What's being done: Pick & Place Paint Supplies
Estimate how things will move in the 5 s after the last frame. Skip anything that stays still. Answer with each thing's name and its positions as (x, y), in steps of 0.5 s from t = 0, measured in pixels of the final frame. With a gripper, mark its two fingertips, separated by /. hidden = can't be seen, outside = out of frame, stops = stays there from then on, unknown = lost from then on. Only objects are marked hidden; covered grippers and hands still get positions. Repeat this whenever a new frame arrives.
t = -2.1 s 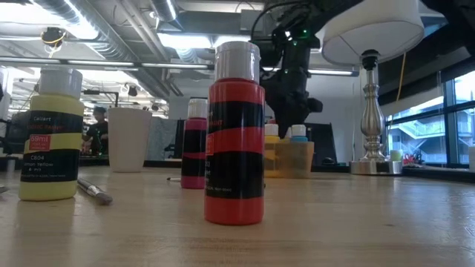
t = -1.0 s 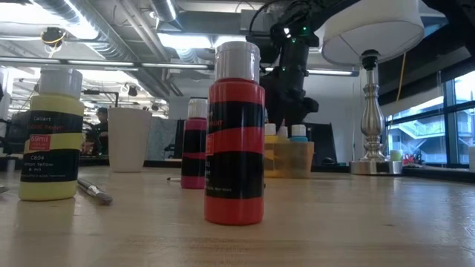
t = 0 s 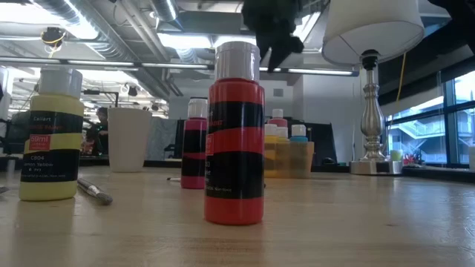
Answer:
robot's left gripper: outside outside (123, 19)/outside outside outside outside stops
robot's right gripper: (258, 66)/(269, 75) outside/(251, 18) outside outside outside outside outside outside outside outside outside

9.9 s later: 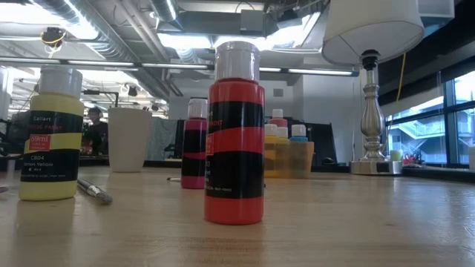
blue paint bottle: hidden hidden hidden hidden (89, 38) (143, 63) (176, 66) (202, 75) hidden hidden hidden
robot's left gripper: outside outside outside outside (95, 23)/(94, 13) (144, 59)/(141, 55) (178, 48)/(174, 46) (204, 58)/(199, 57) (224, 83)/(219, 83) (234, 95)/(228, 96) (233, 106)/(227, 107)

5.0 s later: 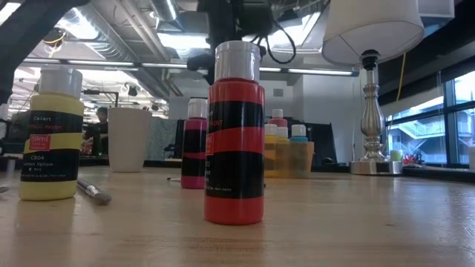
robot's left gripper: (233, 106)/(227, 107) (231, 126)/(224, 126) (234, 127)/(226, 127) (235, 126)/(228, 127) (240, 112)/(233, 114) (219, 56)/(214, 51) (182, 52)/(177, 44) (165, 116)/(158, 114) (168, 123)/(161, 121) (171, 125)/(158, 121) (186, 138)/(172, 134)

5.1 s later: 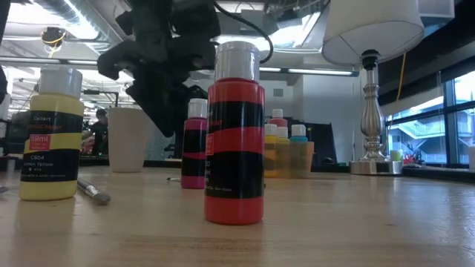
robot's left gripper: (184, 140)/(171, 137) (183, 153)/(170, 152) (180, 170)/(167, 171) (176, 185)/(162, 186) (177, 185)/(164, 187) (172, 187)/(159, 188) (170, 187)/(157, 189) (165, 187)/(152, 189) (164, 189)/(150, 191) (166, 189)/(152, 191) (166, 190)/(158, 190)

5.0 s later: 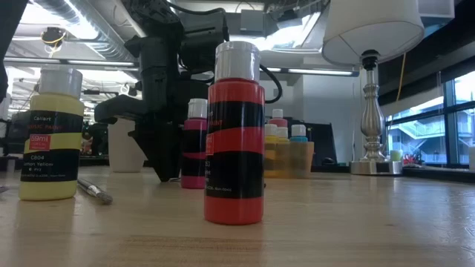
thin black paintbrush: (216, 182) (216, 182) (215, 182) (214, 182) (213, 182) (210, 182) (208, 175) (206, 167) (194, 145) (177, 108) (167, 79)
robot's left gripper: (166, 190)/(158, 190) (163, 190)/(162, 190) (159, 190)/(159, 190) (157, 190)/(157, 190) (154, 190)/(154, 190) (162, 181)/(162, 181) (163, 180)/(163, 180) (167, 165)/(167, 165) (161, 137)/(161, 137) (147, 95)/(147, 95) (128, 61)/(128, 61)

